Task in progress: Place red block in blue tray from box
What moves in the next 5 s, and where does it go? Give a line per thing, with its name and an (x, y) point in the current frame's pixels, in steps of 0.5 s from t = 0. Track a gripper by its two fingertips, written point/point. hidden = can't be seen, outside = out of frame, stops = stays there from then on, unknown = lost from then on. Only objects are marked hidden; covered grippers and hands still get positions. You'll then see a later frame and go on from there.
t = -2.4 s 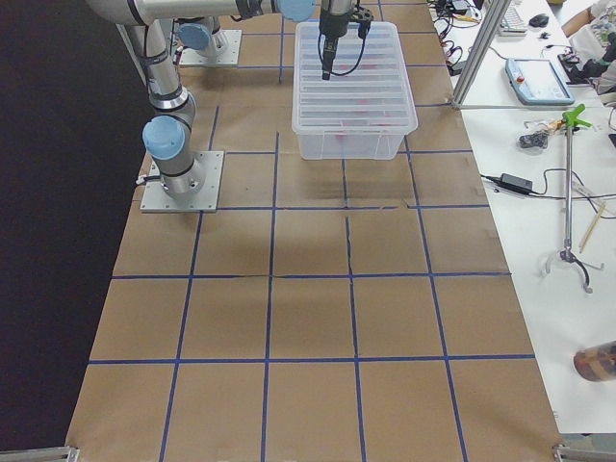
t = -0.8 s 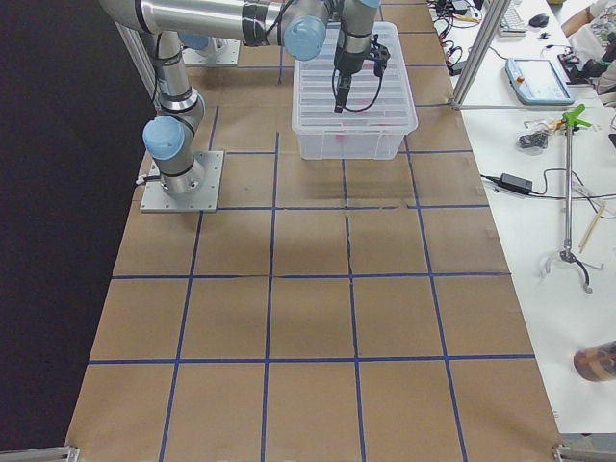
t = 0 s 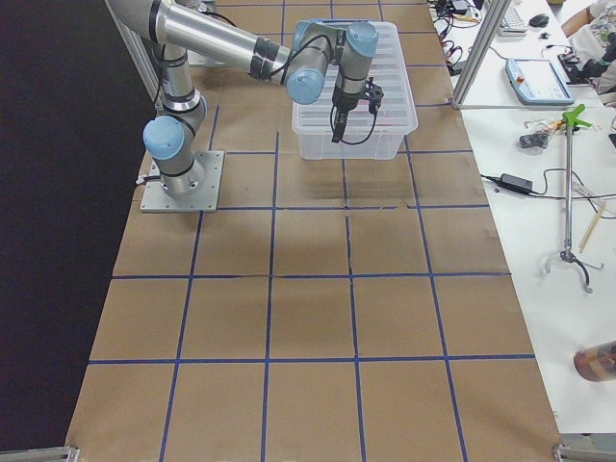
clear ribbed plastic box lid: (350, 74) (351, 76) (353, 80) (353, 89) (352, 98) (352, 106) (352, 112) (352, 117) stops
robot's left gripper: outside outside outside outside outside outside (345, 12)/(323, 11) (352, 34)/(331, 32) (358, 53)/(337, 52) (359, 65)/(339, 64) (355, 68)/(341, 67)
robot's right gripper: (337, 120)/(335, 141) (336, 130)/(333, 150) (337, 138)/(336, 158) (340, 151)/(340, 172) (340, 162)/(341, 184) (340, 171)/(342, 193) (338, 177)/(339, 200) (333, 183)/(333, 206) (330, 187)/(329, 211) (332, 183)/(331, 206) (341, 170)/(341, 193)

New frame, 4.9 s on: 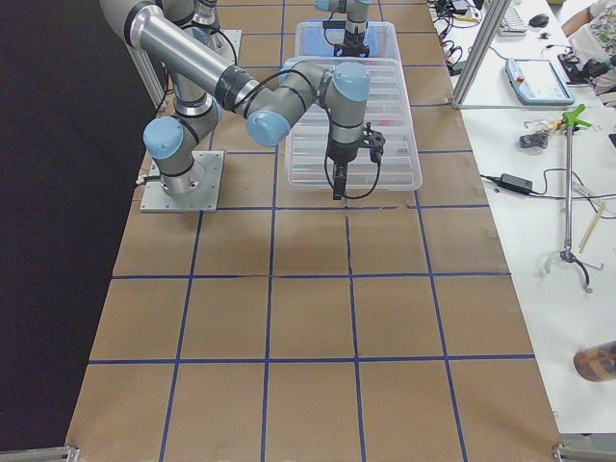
robot's left gripper: (357, 68)/(340, 66) (353, 62)/(345, 62) (348, 26)/(340, 26) outside (348, 5)/(340, 5) (340, 29)/(333, 29) (338, 36)/(328, 35) (343, 11)/(323, 9) outside outside outside
robot's right gripper: (338, 175)/(337, 198) (348, 144)/(349, 166) (350, 88)/(349, 107) (345, 59)/(343, 77) (347, 59)/(347, 79) (356, 96)/(359, 117) (358, 156)/(361, 181) (351, 204)/(350, 231) (339, 204)/(336, 230) (332, 195)/(327, 221) (332, 193)/(328, 219)

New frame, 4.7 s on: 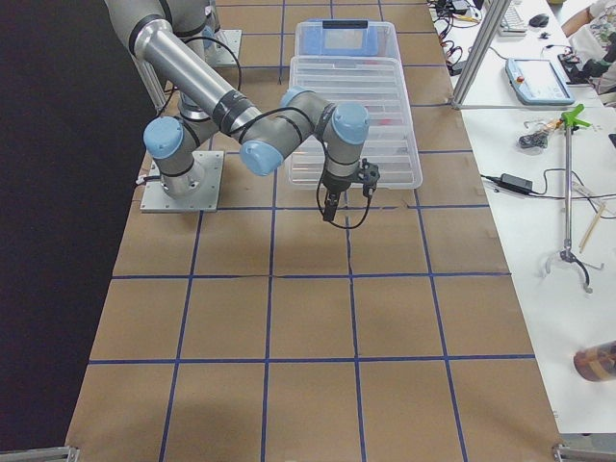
clear ribbed plastic box lid: (351, 119) (351, 119) (352, 116) (352, 112) (351, 109) (349, 105) (347, 101) (347, 96) (348, 91) (348, 86) (349, 82)
robot's right gripper: (332, 194)/(327, 220) (333, 193)/(328, 218) (333, 190)/(329, 216) (336, 185)/(331, 209) (335, 180)/(330, 204) (327, 174)/(320, 198) (324, 171)/(316, 194) (322, 167)/(313, 190) (325, 159)/(316, 180) (326, 152)/(318, 173) (328, 142)/(321, 163)

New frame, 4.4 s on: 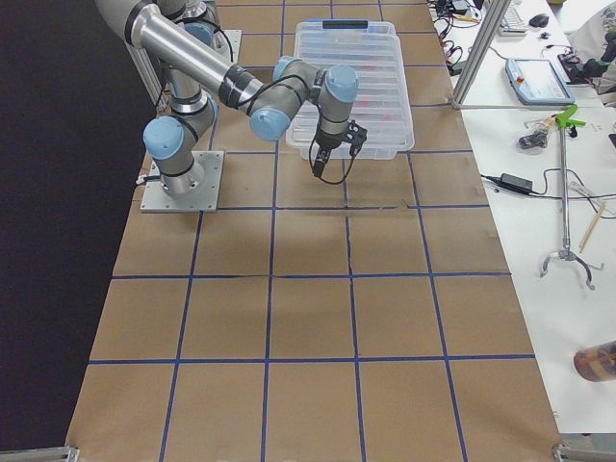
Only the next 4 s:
clear ribbed plastic box lid: (348, 88) (349, 83) (349, 79) stops
robot's right gripper: (326, 154)/(318, 175) (328, 145)/(320, 165) (329, 138)/(322, 159) (329, 135)/(323, 156) (342, 125)/(337, 146) (348, 81)/(346, 102) (339, 50)/(340, 68) (337, 54)/(338, 73) (336, 55)/(337, 74)

